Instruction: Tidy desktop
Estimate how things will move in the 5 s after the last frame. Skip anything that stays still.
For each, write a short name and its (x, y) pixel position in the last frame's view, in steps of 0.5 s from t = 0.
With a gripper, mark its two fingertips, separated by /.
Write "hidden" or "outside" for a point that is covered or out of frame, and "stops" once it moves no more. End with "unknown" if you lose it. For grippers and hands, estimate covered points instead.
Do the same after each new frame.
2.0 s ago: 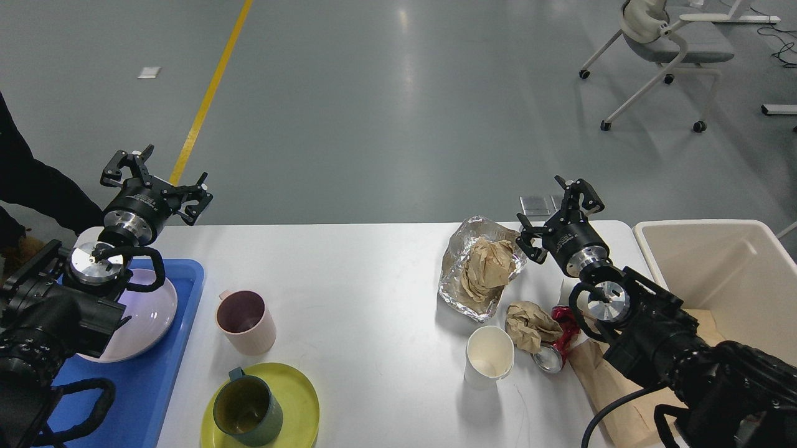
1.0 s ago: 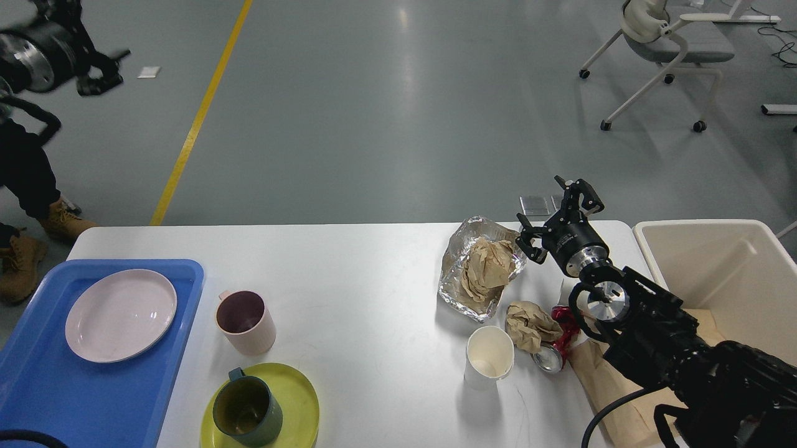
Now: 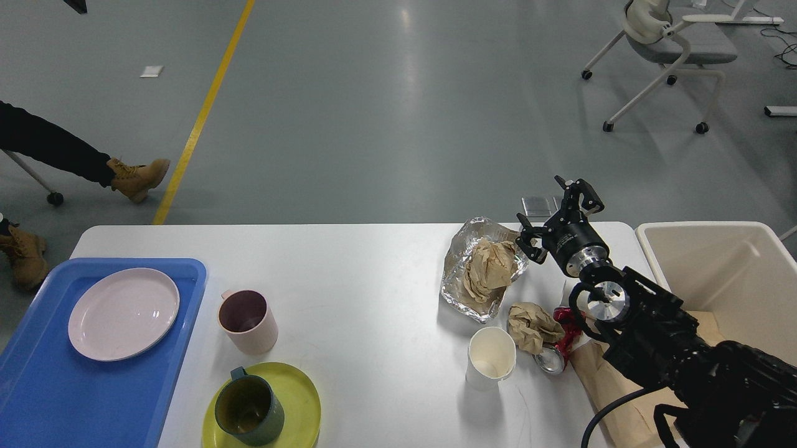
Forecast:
robot's left gripper: (80, 6)/outside (124, 39)/(29, 23) (165, 82)/(74, 69) (214, 112)/(136, 108) (159, 264)/(82, 266) (169, 333)/(103, 328) (206, 386)/(147, 378) (218, 394)/(160, 386) (235, 376)/(179, 371) (235, 386)/(178, 383) (234, 384)/(177, 382)

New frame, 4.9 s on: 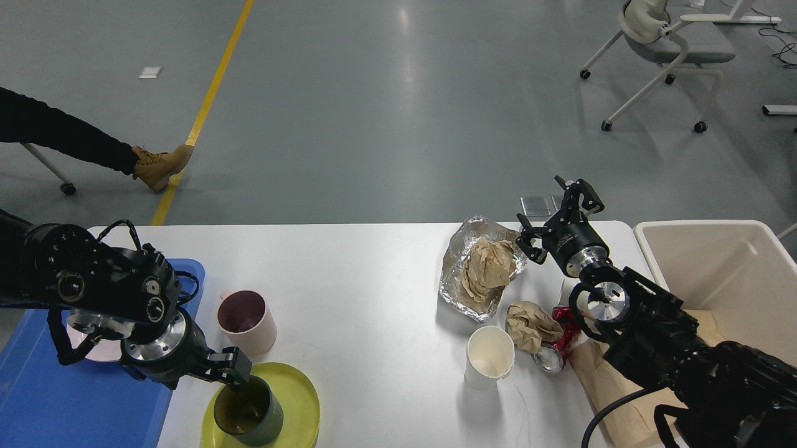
dark teal mug: (248, 409) (248, 409) (248, 409) (248, 409) (248, 409) (247, 413) (243, 413) (230, 354) (164, 292) (85, 276) hidden
robot's left gripper: (233, 384)/(177, 382) (235, 388)/(179, 385) (237, 413)/(180, 411) (247, 412)/(192, 411) (232, 418)/(217, 418) (223, 421)/(223, 421) (219, 423)/(219, 423) (214, 374)/(214, 374) (137, 280)/(137, 280) (21, 299)/(21, 299) outside

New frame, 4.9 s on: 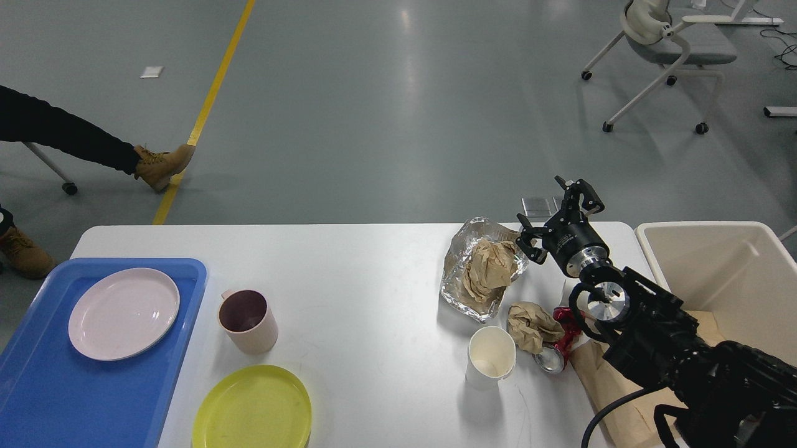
dark teal mug: hidden hidden (4, 381) (10, 390) (17, 400) (21, 411) stops
robot's left gripper: outside outside outside outside outside (3, 404)/outside outside outside (52, 117)/outside (205, 76)/(135, 72) (222, 129)/(161, 125)

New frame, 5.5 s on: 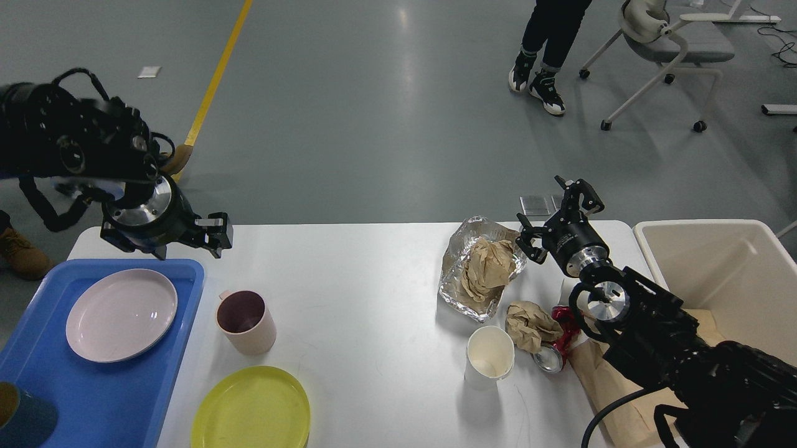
pink mug: (247, 322) (247, 322) (247, 322) (247, 322) (247, 322) (247, 322) (246, 326) (244, 331) (243, 324) (224, 296) (147, 227)
robot's left gripper: (213, 252)/(163, 254) (203, 280)/(154, 296) (216, 323)/(159, 343) (227, 315)/(176, 337) (229, 323)/(180, 344) (231, 329)/(190, 348) (220, 337)/(212, 341) (218, 344)/(218, 344) (220, 340)/(220, 340) (199, 307)/(199, 307) (120, 262)/(120, 262)

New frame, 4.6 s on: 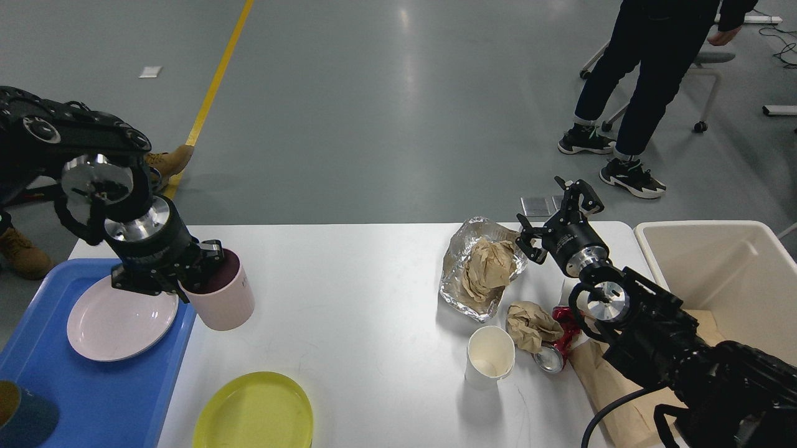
pink mug: (218, 289) (125, 208) (80, 176) (57, 266) (75, 342) (96, 383) (109, 390) (110, 396) stops
robot's left gripper: (187, 298)/(187, 298) (86, 216)/(86, 216) (32, 159)/(32, 159) (12, 316)/(12, 316) (41, 360)/(41, 360) (68, 404)/(68, 404) (78, 402)/(78, 402) (97, 400)/(56, 410) (95, 371)/(26, 387) (106, 277)/(32, 287) (173, 172)/(96, 180)

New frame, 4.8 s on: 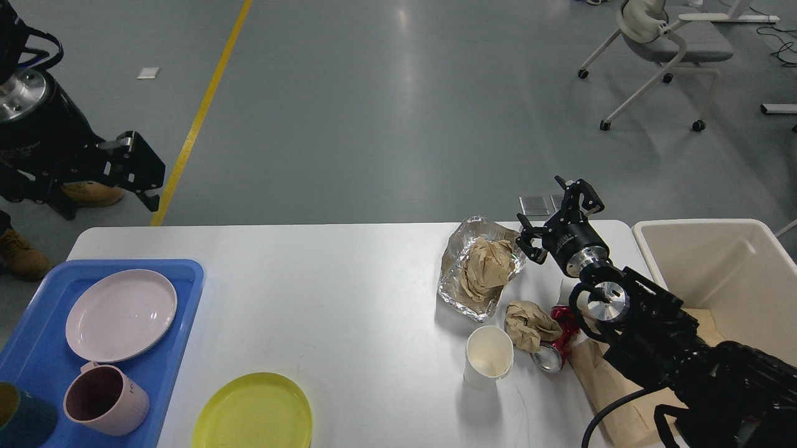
robot's left gripper: (155, 198)/(79, 206) (206, 203)/(136, 212) (237, 275)/(178, 293) (236, 363)/(178, 383) (253, 404)/(198, 412) (238, 422)/(184, 422) (219, 425)/(164, 423) (218, 423)/(165, 423) (219, 425)/(167, 427) (209, 433)/(170, 434) (203, 440)/(170, 441)

